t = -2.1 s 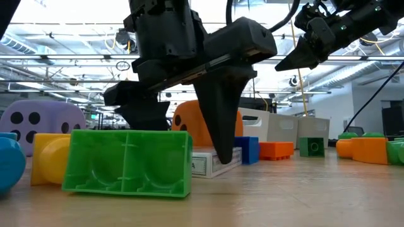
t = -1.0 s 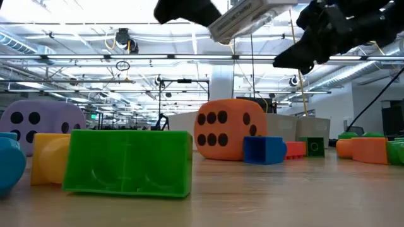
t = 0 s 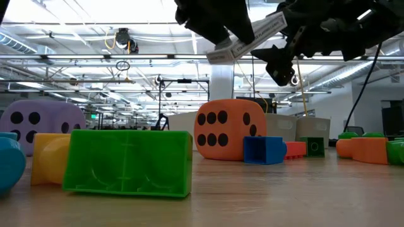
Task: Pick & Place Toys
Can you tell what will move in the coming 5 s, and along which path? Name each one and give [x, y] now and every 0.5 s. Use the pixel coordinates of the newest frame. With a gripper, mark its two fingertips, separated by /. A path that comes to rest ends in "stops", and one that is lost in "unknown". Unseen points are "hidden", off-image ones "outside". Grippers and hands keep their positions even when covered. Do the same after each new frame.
white playing card box: [246, 39] [244, 41] [244, 45] [249, 53] [257, 62] [265, 75] [275, 101] hidden hidden hidden hidden
robot's left gripper: [232, 47]/[251, 40] [230, 47]/[248, 41] [230, 51]/[249, 46] [229, 51]/[248, 46] [226, 5]/outside [207, 15]/outside [208, 44]/[208, 20] [205, 56]/[209, 37] [206, 54]/[210, 34] stops
robot's right gripper: [264, 20]/[251, 51] [270, 13]/[254, 47] [255, 21]/[247, 51] [255, 40]/[252, 48] [262, 39]/[261, 42] [264, 56]/[265, 56] [279, 96]/[281, 96] [274, 97]/[282, 99] [268, 37]/[266, 52] outside/[306, 19] [309, 89]/[301, 97]

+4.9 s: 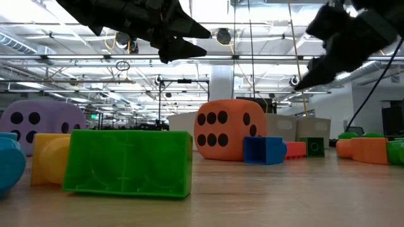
orange foam die: [230, 130] [230, 130] [230, 130] [230, 130] [230, 130] [230, 130] [230, 130] [229, 130] [223, 127] [223, 110] [236, 72]
robot's left gripper: [207, 52]/[210, 35] [207, 52]/[210, 35] [207, 52]/[210, 35] [207, 52]/[209, 35] [205, 56]/[208, 39] [191, 52]/[197, 32] [191, 60]/[197, 42] stops
robot's right gripper: [303, 82]/[295, 90] [313, 92]/[304, 100] [353, 133]/[346, 135] [367, 143]/[361, 142] [362, 152]/[355, 152] [340, 127]/[332, 130] [277, 23]/[262, 36] [250, 112]/[228, 94] [243, 135]/[231, 122] [238, 108]/[231, 102] [245, 48]/[242, 44]

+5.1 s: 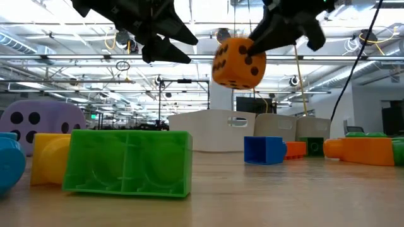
orange foam die: [239, 64] [248, 102] [246, 122] [244, 131] stops
purple foam die: [42, 129] [42, 129] [42, 129] [42, 129] [42, 129] [42, 129] [47, 129] [65, 119] [102, 84] [145, 48] [160, 40]
robot's left gripper: [191, 61]/[197, 43] [191, 60]/[197, 43] [191, 60]/[197, 43] [191, 60]/[197, 43] [161, 67]/[169, 47] [42, 86]/[65, 74] [25, 128]/[56, 111] [36, 129]/[51, 119] [97, 60]/[102, 52] [140, 38]/[143, 29] [154, 32]/[158, 21]
robot's right gripper: [248, 51]/[246, 48] [249, 90]/[249, 88] [248, 114]/[247, 111] [247, 118]/[245, 110] [239, 80]/[240, 75] [240, 63]/[239, 58] [242, 63]/[239, 57] [241, 62]/[239, 57] [235, 50]/[233, 48] [204, 39]/[197, 46] [176, 40]/[171, 45]

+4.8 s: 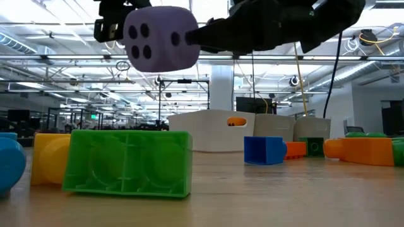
orange foam die: [244, 131] [244, 131] [244, 131] [244, 131] [243, 131] [241, 131] [240, 131] [239, 131] [236, 131] [230, 131] [227, 131]
purple foam die: [162, 39] [158, 42] [165, 33] [201, 55] [249, 88] [254, 102] [255, 102] [262, 105] [265, 106] [256, 102] [254, 103]
robot's left gripper: [153, 30]/[156, 19] [157, 29]/[160, 18] [162, 5]/outside outside [164, 13]/[167, 3] stops
robot's right gripper: [183, 36]/[176, 42] [174, 41]/[172, 43] [182, 47]/[181, 48] [222, 55]/[221, 54] [266, 86]/[266, 84] [268, 98]/[268, 97] [272, 98]/[271, 97] [284, 100]/[284, 99] [284, 105]/[283, 105] [279, 103]/[277, 101] [273, 97]/[273, 97]

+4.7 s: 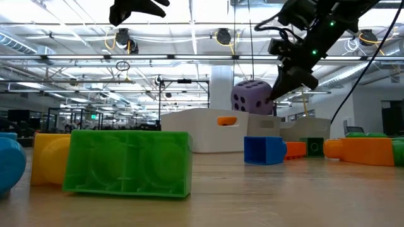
purple foam die: [252, 100] [256, 105] [259, 109] [253, 113] [254, 117] [258, 131] stops
orange single-stud block: [359, 151] [359, 151] [359, 151] [359, 151] [359, 151] [359, 151] [359, 151] [359, 151] [358, 151] [354, 151] [351, 151]
green single-stud block: [402, 153] [402, 153] [402, 153] [402, 153] [402, 153] [402, 153] [402, 153] [402, 153] [398, 153] [389, 154] [380, 155]
robot's left gripper: [166, 15]/[169, 5] [166, 15]/[169, 5] [169, 10]/[172, 0] [169, 10]/[172, 0] [169, 10]/[172, 0] [168, 11]/[172, 1] [168, 12]/[171, 3] [176, 30]/[180, 23] [180, 40]/[184, 33] [184, 40]/[188, 33] [184, 40]/[188, 33]
robot's right gripper: [270, 97]/[270, 96] [275, 92]/[275, 92] [277, 103]/[277, 103] [274, 108]/[274, 108] [256, 84]/[256, 84] [258, 116]/[258, 116] [258, 75]/[258, 75] [283, 11]/[271, 22] outside/[392, 109] outside outside

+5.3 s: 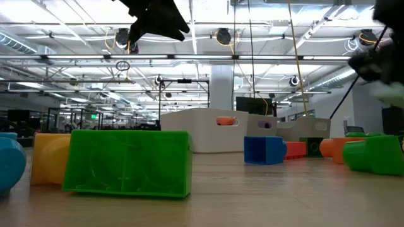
pale green toy block: [391, 93] [280, 60] [252, 54] [235, 61] [217, 69] hidden hidden hidden hidden hidden hidden
green two-stud block: [366, 145] [366, 145] [366, 145] [366, 145] [366, 145] [366, 145] [366, 145] [366, 141] [366, 135] [348, 104] [294, 26]
orange single-stud block: [348, 151] [348, 151] [348, 151] [348, 151] [348, 151] [348, 151] [348, 151] [347, 151] [345, 150] [340, 150] [330, 151]
robot's left gripper: [185, 38]/[189, 31] [226, 39]/[238, 19] [238, 60]/[253, 39] [244, 54]/[248, 48] [214, 60]/[216, 58] [187, 103]/[191, 101] [181, 107]/[192, 102] [183, 106]/[194, 101] [186, 103]/[197, 97] [193, 95]/[204, 87] [218, 56]/[224, 40]
robot's right gripper: outside/[389, 96] [275, 60]/[272, 56] [248, 52]/[248, 47] [246, 52]/[246, 47] [259, 35]/[262, 31] [285, 16]/[286, 19] [300, 34]/[297, 36] [358, 96]/[337, 99] [382, 162]/[361, 157] [363, 107]/[353, 108] [271, 51]/[270, 47]

